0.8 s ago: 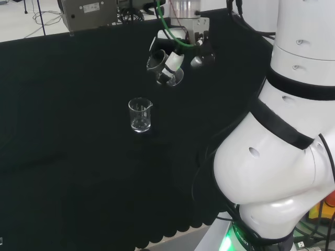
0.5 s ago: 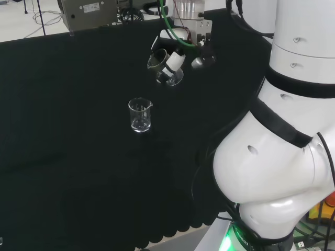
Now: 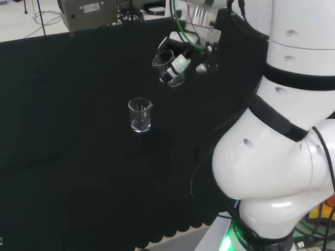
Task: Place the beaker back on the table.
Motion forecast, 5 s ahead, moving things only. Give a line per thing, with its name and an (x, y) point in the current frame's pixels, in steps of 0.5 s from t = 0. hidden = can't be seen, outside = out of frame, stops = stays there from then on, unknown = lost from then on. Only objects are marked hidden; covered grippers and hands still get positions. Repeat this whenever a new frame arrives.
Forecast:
clear glass beaker: (170, 68) (168, 72) (166, 76) (165, 80) (165, 82) (167, 84) stops
robot's hand: (159, 71) (159, 73) (156, 77) (155, 81) (155, 82) (156, 84) (152, 86) (159, 86) (160, 81) (161, 77) (163, 63)

